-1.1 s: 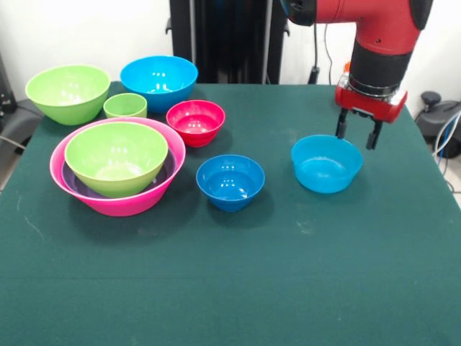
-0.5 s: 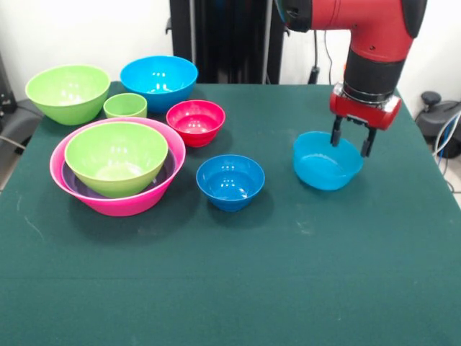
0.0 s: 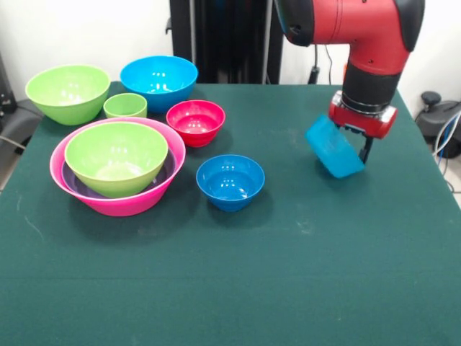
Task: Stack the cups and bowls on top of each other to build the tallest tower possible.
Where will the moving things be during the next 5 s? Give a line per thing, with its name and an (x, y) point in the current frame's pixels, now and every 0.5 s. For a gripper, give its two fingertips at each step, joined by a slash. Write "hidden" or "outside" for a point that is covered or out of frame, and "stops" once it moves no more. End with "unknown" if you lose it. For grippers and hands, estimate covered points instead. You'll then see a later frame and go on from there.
translucent light blue bowl: (334, 146) (328, 141) (324, 143) (314, 148) (292, 157) stops
gripper: (359, 164)/(338, 156) (343, 162)/(343, 162) (343, 162)/(343, 162) (349, 153)/(349, 153) (356, 131)/(356, 131) (352, 131)/(352, 131) (357, 136)/(335, 127) (346, 132)/(323, 123) (335, 129)/(313, 120) (316, 132)/(296, 123) (312, 136)/(292, 126)

